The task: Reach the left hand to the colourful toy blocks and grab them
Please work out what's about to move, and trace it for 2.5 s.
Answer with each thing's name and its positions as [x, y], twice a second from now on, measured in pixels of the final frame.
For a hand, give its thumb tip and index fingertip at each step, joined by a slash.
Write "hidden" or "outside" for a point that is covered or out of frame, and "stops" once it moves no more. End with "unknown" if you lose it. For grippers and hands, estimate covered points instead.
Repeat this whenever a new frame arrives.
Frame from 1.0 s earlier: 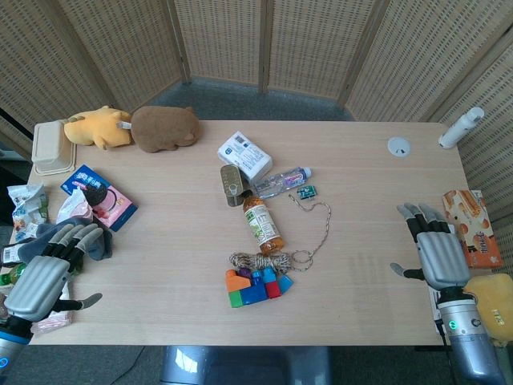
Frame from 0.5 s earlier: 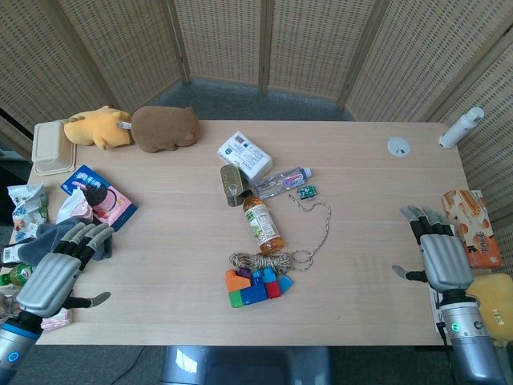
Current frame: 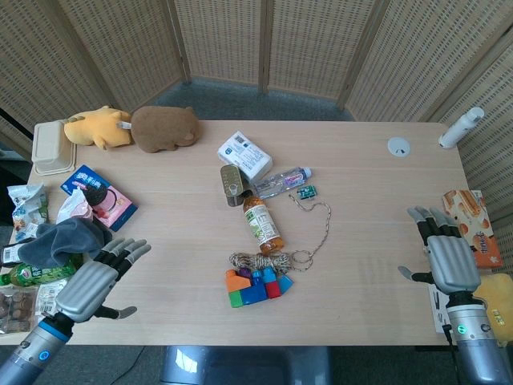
colourful toy blocks: [252, 288] [252, 288] [252, 288] [252, 290] [247, 293] [236, 273]
left hand: [135, 309]/[150, 247] [175, 319]/[198, 263] [209, 323]/[236, 271] [226, 323]/[252, 279] [229, 316]/[243, 280] [221, 298]/[236, 256]
right hand: [399, 268]/[409, 210] [403, 269]/[414, 211] [410, 269]/[423, 211] [414, 270]/[430, 212] [417, 271]/[435, 213] [413, 270]/[430, 212]

